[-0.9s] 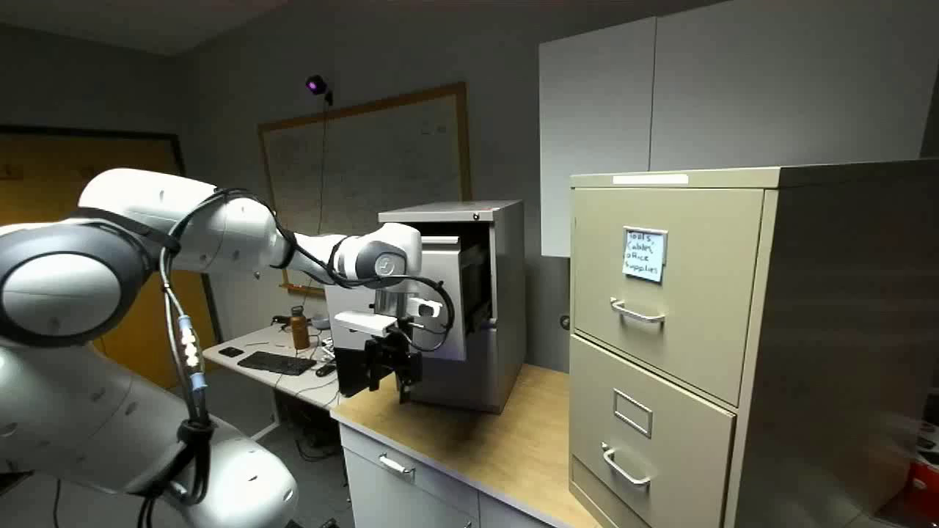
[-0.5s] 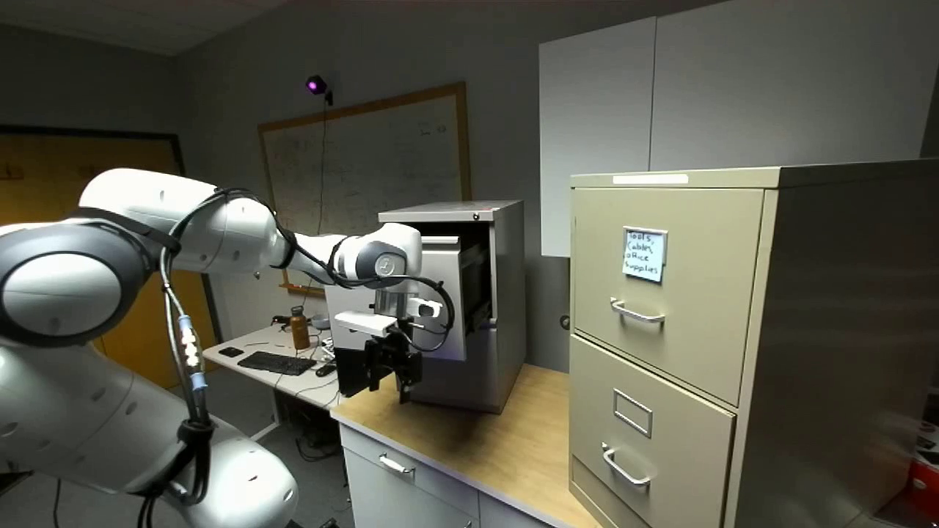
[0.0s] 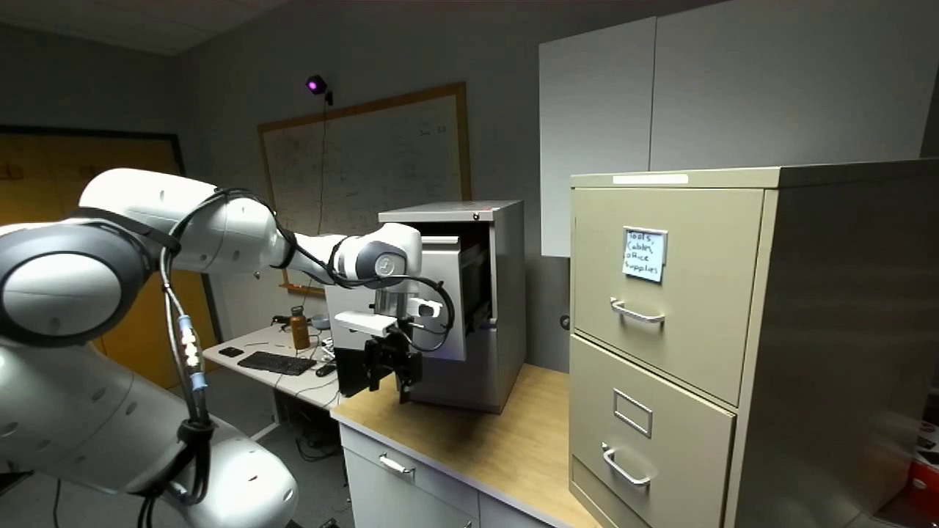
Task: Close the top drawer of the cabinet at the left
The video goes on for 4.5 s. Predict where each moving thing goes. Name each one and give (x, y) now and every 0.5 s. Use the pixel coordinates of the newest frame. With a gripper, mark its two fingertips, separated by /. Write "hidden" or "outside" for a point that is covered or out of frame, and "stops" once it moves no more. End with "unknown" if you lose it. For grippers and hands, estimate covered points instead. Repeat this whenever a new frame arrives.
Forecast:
gray cabinet drawer: (405, 295) (405, 295) (405, 295) (405, 295) (405, 295) (405, 295) (409, 291) (420, 283) (429, 275) (434, 273)
gripper: (404, 403)/(376, 391) (404, 403)/(376, 391) (406, 401)/(378, 389) (410, 385)/(384, 377) (403, 352)/(394, 350) (400, 311)/(400, 311) (407, 295)/(406, 295) (421, 287)/(420, 287) (424, 269)/(424, 269) (425, 263)/(425, 263)

